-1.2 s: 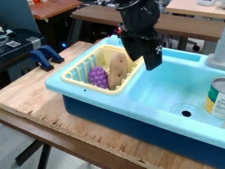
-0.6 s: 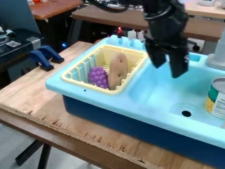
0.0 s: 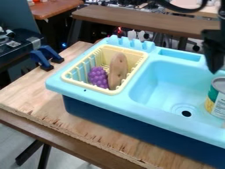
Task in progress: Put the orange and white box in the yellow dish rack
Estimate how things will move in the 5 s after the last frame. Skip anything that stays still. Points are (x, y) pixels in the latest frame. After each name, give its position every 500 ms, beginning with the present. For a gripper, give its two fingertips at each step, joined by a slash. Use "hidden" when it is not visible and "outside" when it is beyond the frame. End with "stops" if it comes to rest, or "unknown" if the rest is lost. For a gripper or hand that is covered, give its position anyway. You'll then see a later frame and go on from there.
orange and white box: hidden hidden hidden hidden (223, 118) (212, 97) (195, 62) (150, 51) (105, 40) (104, 42) (103, 44)
black robot gripper: (214, 73)/(224, 80) (224, 85)/(224, 90) (221, 93)/(224, 97) (216, 107)/(224, 111) (214, 119)/(224, 122) (206, 96)/(216, 100) (189, 59)/(202, 64) (144, 48)/(156, 54) (98, 37)/(109, 43) (98, 39)/(108, 44) (98, 41)/(107, 46)

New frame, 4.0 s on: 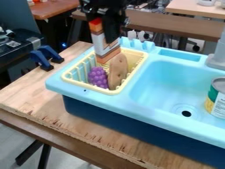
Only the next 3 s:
orange and white box: (105, 40) (104, 42) (103, 44) (102, 46) (104, 50) (106, 54) (108, 56)
purple toy grapes: (98, 78) (98, 78) (98, 78) (98, 78) (97, 79) (95, 80) (94, 81)
black robot gripper: (98, 37)/(109, 43) (98, 39)/(108, 44) (98, 41)/(107, 46) (97, 43)/(106, 47) (97, 44)/(109, 48) (98, 44)/(114, 48) (98, 44)/(117, 48)

